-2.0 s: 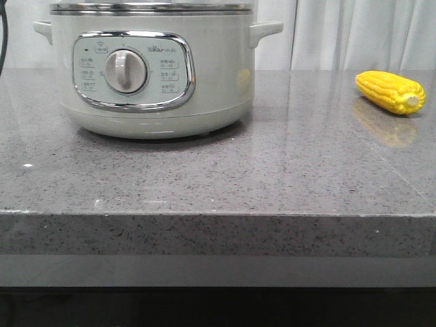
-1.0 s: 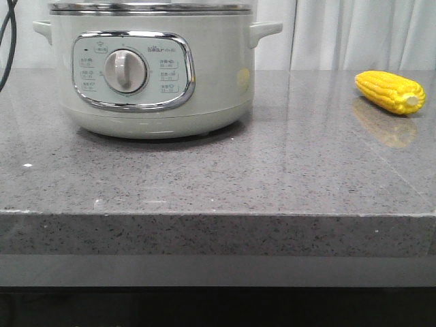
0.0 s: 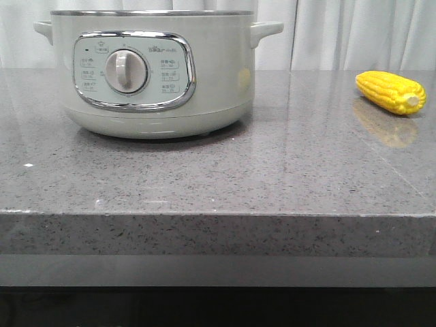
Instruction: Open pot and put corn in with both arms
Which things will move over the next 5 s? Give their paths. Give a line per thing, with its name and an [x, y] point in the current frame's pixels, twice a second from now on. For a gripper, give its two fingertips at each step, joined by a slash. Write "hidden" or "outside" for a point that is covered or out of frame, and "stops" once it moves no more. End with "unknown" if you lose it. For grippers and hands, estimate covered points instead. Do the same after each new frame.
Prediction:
yellow corn cob: [390, 93] [390, 93] [390, 93] [390, 93] [390, 93] [391, 93] [393, 81] [395, 65] hidden hidden [171, 3]
robot's right gripper: outside outside outside [428, 22]/outside [386, 64]/[425, 68] [373, 87]/[410, 91] [378, 100]/[404, 103] [378, 24]/[405, 28] outside outside [169, 19]/[197, 23]

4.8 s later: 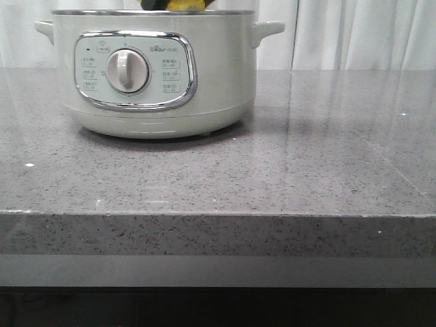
robot's right gripper: [164, 0]/[192, 7] [175, 20]/[202, 22] [172, 19]/[205, 22] outside outside outside outside stops

